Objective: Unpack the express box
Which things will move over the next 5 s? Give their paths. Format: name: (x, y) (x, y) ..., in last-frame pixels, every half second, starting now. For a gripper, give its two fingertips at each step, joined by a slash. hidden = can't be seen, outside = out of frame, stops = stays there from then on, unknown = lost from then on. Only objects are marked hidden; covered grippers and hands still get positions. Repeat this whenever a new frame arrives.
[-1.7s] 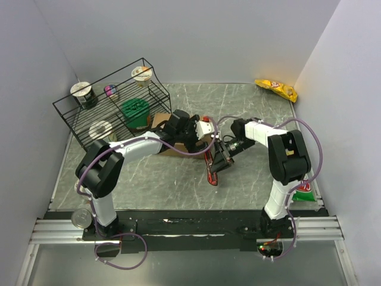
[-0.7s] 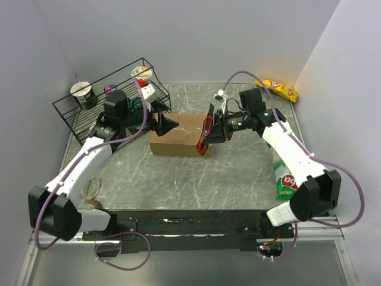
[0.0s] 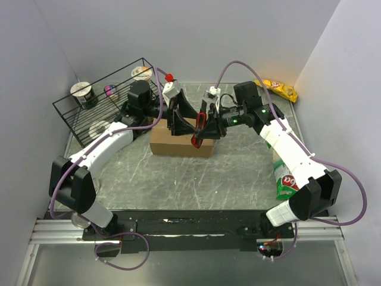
red and black utility knife: (200, 125) (201, 125) (199, 119) (197, 109) (195, 103) (199, 110) (204, 126) (205, 125) (204, 116) (205, 107) (209, 107)
left gripper: (197, 130)/(199, 116) (200, 125)/(202, 117) (196, 116)/(196, 112) (190, 106)/(190, 102) (188, 102)/(188, 95) (187, 110)/(185, 94) (188, 121)/(187, 102) (198, 126)/(197, 115) (200, 122)/(200, 117) (200, 116)/(200, 111) (204, 116)/(204, 111)
right gripper: (197, 137)/(199, 131) (199, 137)/(201, 132) (212, 128)/(214, 124) (214, 122)/(216, 118) (210, 121)/(211, 116) (214, 124)/(215, 117) (223, 134)/(222, 123) (223, 133)/(221, 122) (226, 128)/(229, 118) (225, 119)/(233, 110) (216, 114)/(223, 104)

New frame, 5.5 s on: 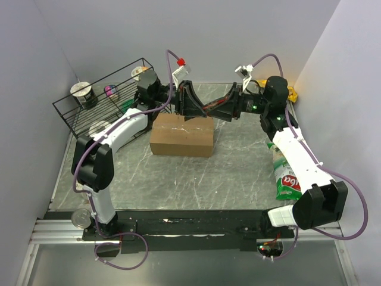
red and black utility knife: (211, 106) (211, 105) (214, 101) (237, 113) (248, 116) (245, 120) (244, 123) (241, 118) (236, 114) (233, 114) (232, 115)
left gripper: (207, 116)/(207, 110) (208, 115)/(208, 110) (210, 114)/(208, 105) (185, 134)/(183, 124) (197, 135)/(194, 110) (202, 143)/(200, 116) (208, 143)/(205, 116) (211, 140)/(206, 114) stops
right gripper: (207, 114)/(213, 104) (206, 111)/(210, 104) (208, 107)/(213, 101) (236, 117)/(239, 112) (249, 118)/(251, 113) (246, 122)/(248, 118) (244, 125)/(246, 120) (240, 119)/(243, 115) (236, 116)/(238, 112) (233, 116)/(235, 112) (232, 117)/(235, 113)

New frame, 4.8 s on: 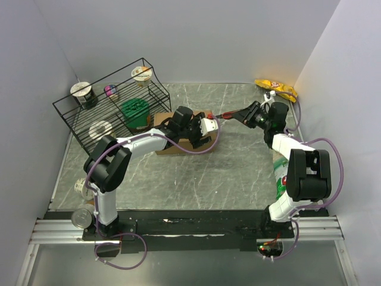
red and black utility knife: (232, 114) (233, 117) (234, 119) (234, 112) (232, 111) (230, 110) (232, 115) (236, 124) (240, 131) (243, 111) (236, 123)
left gripper: (211, 139)/(205, 114) (212, 138)/(205, 113) (213, 136)/(205, 112) (213, 135)/(205, 111) (213, 135)/(205, 111) (213, 134)/(205, 111) (214, 133)/(206, 111) (217, 131)/(208, 109) (215, 128)/(206, 108) (210, 134)/(202, 113) (216, 131)/(213, 117)
right gripper: (232, 116)/(235, 112) (233, 118)/(235, 114) (233, 120)/(236, 116) (233, 114)/(236, 110) (232, 112)/(234, 108) (231, 111)/(233, 108) (231, 118)/(233, 114) (232, 131)/(235, 126) (237, 140)/(240, 135) (243, 121)/(246, 116) (239, 133)/(242, 127)

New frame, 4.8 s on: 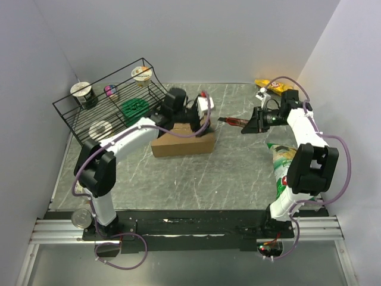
red and black utility knife: (238, 122) (231, 125) (231, 124) (237, 117) (243, 109) (243, 108) (245, 111) (239, 111) (234, 111) (228, 111) (232, 113)
left gripper: (213, 131)/(208, 116) (223, 132)/(223, 119) (224, 130)/(223, 123) (231, 125)/(230, 119) (238, 121)/(237, 115) (239, 119)/(238, 114) (222, 125)/(219, 117) (214, 130)/(211, 118) (207, 135)/(204, 119) (200, 140)/(197, 120) (202, 139)/(199, 119)
right gripper: (241, 132)/(244, 126) (235, 135)/(239, 128) (235, 134)/(238, 127) (237, 123)/(239, 117) (239, 113)/(240, 106) (238, 109)/(239, 104) (247, 107)/(248, 104) (241, 108)/(242, 104) (234, 109)/(235, 105) (227, 110)/(229, 106) (230, 111)/(232, 108)

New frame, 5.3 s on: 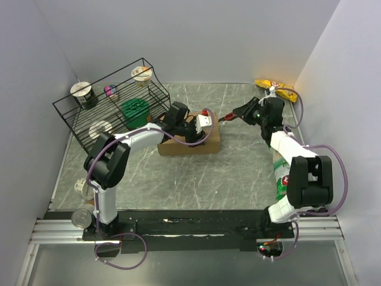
brown cardboard box: (188, 133) (196, 133) (195, 128) (189, 130) (186, 130) (186, 130) (186, 130) (186, 130) (187, 130) (188, 130) (190, 129)
red and black utility knife: (235, 115) (241, 117) (238, 127) (244, 118) (238, 112) (232, 110) (231, 111) (232, 112) (232, 114) (234, 118) (235, 126)
left gripper: (204, 138)/(201, 118) (214, 142)/(209, 119) (215, 132)/(210, 112) (206, 134)/(202, 115) (202, 136)/(199, 117) (202, 138)/(199, 117) (203, 138)/(199, 117) (203, 138)/(199, 117) (204, 139)/(199, 116) (206, 139)/(201, 116) (208, 137)/(203, 114)
right gripper: (233, 113)/(235, 109) (239, 116)/(240, 112) (238, 128)/(239, 124) (244, 119)/(246, 115) (238, 114)/(240, 110) (232, 111)/(235, 108) (232, 112)/(234, 109) (232, 113)/(234, 110) (232, 115)/(235, 112) (234, 120)/(236, 116) (235, 129)/(237, 124)

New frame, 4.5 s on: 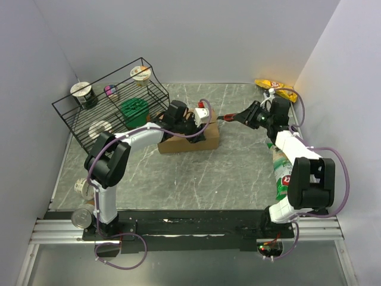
red and black utility knife: (234, 117) (235, 126) (237, 122) (240, 114) (241, 106) (237, 105) (235, 105) (234, 109) (235, 116) (238, 131) (241, 151)
left gripper: (206, 139)/(201, 116) (208, 137)/(203, 115) (208, 134)/(203, 113) (208, 132)/(202, 112) (208, 133)/(202, 112) (207, 133)/(202, 112) (207, 133)/(202, 112) (208, 132)/(202, 110) (208, 131)/(202, 109) (206, 131)/(201, 110) (198, 130)/(194, 112)
right gripper: (234, 119)/(236, 116) (235, 128)/(237, 124) (238, 123)/(240, 119) (241, 114)/(243, 111) (241, 106)/(243, 102) (237, 106)/(239, 102) (235, 105)/(236, 102) (234, 110)/(236, 106) (234, 118)/(236, 115) (236, 134)/(238, 129) (239, 152)/(241, 145)

